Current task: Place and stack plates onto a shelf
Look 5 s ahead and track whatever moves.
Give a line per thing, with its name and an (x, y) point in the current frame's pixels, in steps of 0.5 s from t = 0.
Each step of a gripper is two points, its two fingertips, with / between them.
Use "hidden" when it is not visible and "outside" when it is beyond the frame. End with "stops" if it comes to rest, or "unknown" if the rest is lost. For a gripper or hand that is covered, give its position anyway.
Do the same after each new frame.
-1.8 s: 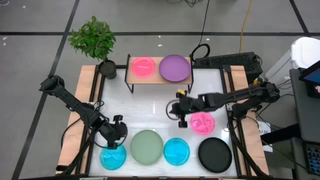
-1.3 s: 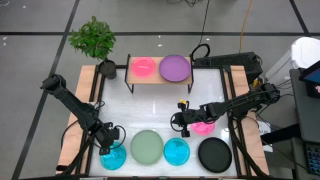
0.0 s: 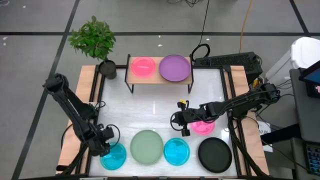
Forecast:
translucent blue plate: (113, 156) (113, 156) (112, 155) (112, 153) (116, 153) (120, 147) (134, 122) (142, 104) (142, 78) (147, 67) (144, 62)
robot's left gripper: (108, 139)/(110, 146) (108, 139)/(110, 146) (108, 141)/(109, 144) (110, 141)/(110, 143) (112, 140)/(112, 141) (115, 135)/(115, 136) (125, 112)/(125, 112) (131, 94)/(131, 94) (129, 72)/(129, 72) (135, 62)/(135, 62) (131, 57)/(131, 57)
robot's right gripper: (171, 121)/(171, 121) (171, 121)/(171, 121) (171, 121)/(171, 121) (171, 121)/(171, 121) (171, 121)/(171, 121) (172, 121)/(172, 121) (172, 122)/(172, 122) (172, 124)/(172, 124) (172, 126)/(172, 126) stops

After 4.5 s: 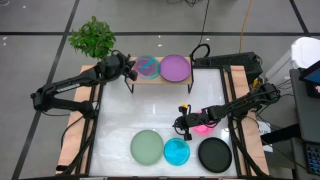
translucent blue plate: (147, 67) (144, 62) (144, 62) (144, 62) (143, 63) (143, 66) stops
robot's left gripper: (135, 62)/(135, 62) (131, 57)/(131, 57) (131, 57)/(131, 57) (132, 57)/(132, 58) (131, 57)/(132, 58) (134, 60)/(136, 62) (138, 81)/(139, 82) (143, 113)/(143, 115) (141, 123)/(140, 125) stops
robot's right gripper: (172, 126)/(172, 126) (172, 128)/(172, 128) (172, 128)/(172, 128) (172, 128)/(172, 128) (172, 128)/(172, 128) (172, 128)/(172, 128) (173, 128)/(173, 128) (175, 130)/(175, 130) (186, 139)/(186, 139) (195, 148)/(195, 148) (208, 142)/(208, 141)

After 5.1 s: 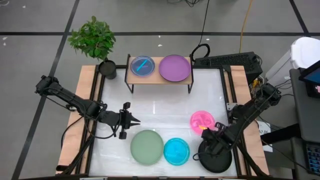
black plate: (215, 155) (215, 155) (214, 155) (211, 157) (207, 159) (196, 145) (183, 127) (177, 107) (180, 82) (182, 64) (183, 54)
robot's right gripper: (210, 141)/(211, 139) (214, 140)/(214, 136) (212, 143)/(213, 140) (213, 142)/(213, 142) (210, 146)/(210, 146) (201, 137)/(201, 137) (190, 117)/(190, 117) (188, 99)/(188, 99) (193, 77)/(193, 77) (199, 60)/(199, 60) (198, 51)/(198, 51)

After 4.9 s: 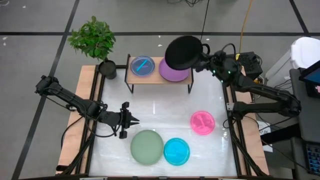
black plate: (183, 53) (180, 57) (176, 61) (174, 67) (174, 71) (174, 71) (174, 71) (174, 70) stops
robot's right gripper: (200, 51)/(200, 51) (190, 56)/(190, 56) (188, 58)/(188, 58) (187, 59)/(188, 59) (185, 62)/(186, 61) (179, 87)/(179, 86) (176, 88)/(176, 88) (178, 84)/(178, 84) (179, 81)/(179, 81) (182, 80)/(182, 80) (190, 94)/(190, 94)

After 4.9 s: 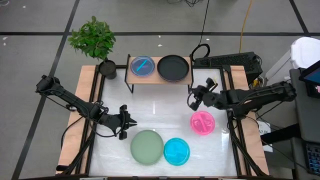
translucent pink plate: (202, 123) (202, 123) (202, 123) (202, 123) (203, 122) (204, 122) (204, 123) (199, 125) (191, 124) (181, 120) (176, 122)
robot's left gripper: (137, 123)/(137, 125) (137, 122)/(137, 124) (137, 121)/(138, 123) (137, 121)/(138, 123) (137, 121)/(138, 123) (138, 121)/(138, 123) (138, 121)/(138, 123) (138, 121)/(138, 123) (142, 121)/(142, 124) (145, 113)/(144, 122) (154, 123)/(152, 131)
robot's right gripper: (190, 89)/(190, 89) (191, 116)/(191, 116) (197, 138)/(197, 137) (200, 138)/(200, 135) (203, 136)/(203, 133) (203, 134)/(203, 134) (203, 134)/(203, 134) (201, 136)/(201, 136) (192, 135)/(192, 135) (184, 128)/(184, 128) (183, 132)/(183, 132)

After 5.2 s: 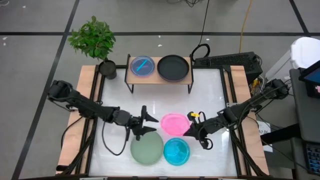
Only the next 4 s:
translucent pink plate: (175, 124) (174, 123) (174, 123) (174, 123) (173, 122) (170, 122) (168, 123) stops
robot's left gripper: (158, 122)/(156, 130) (162, 121)/(159, 128) (161, 123)/(159, 127) (161, 125)/(159, 129) (162, 127)/(161, 128) (161, 127)/(160, 129) (161, 127)/(161, 128) (156, 119)/(154, 121) (157, 120)/(155, 121)
robot's right gripper: (183, 134)/(183, 134) (182, 134)/(182, 134) (181, 133)/(181, 133) (181, 133)/(181, 133) (180, 133)/(180, 133) (176, 127)/(176, 126) (176, 129)/(175, 125) (178, 130)/(176, 126) (176, 127)/(176, 123)

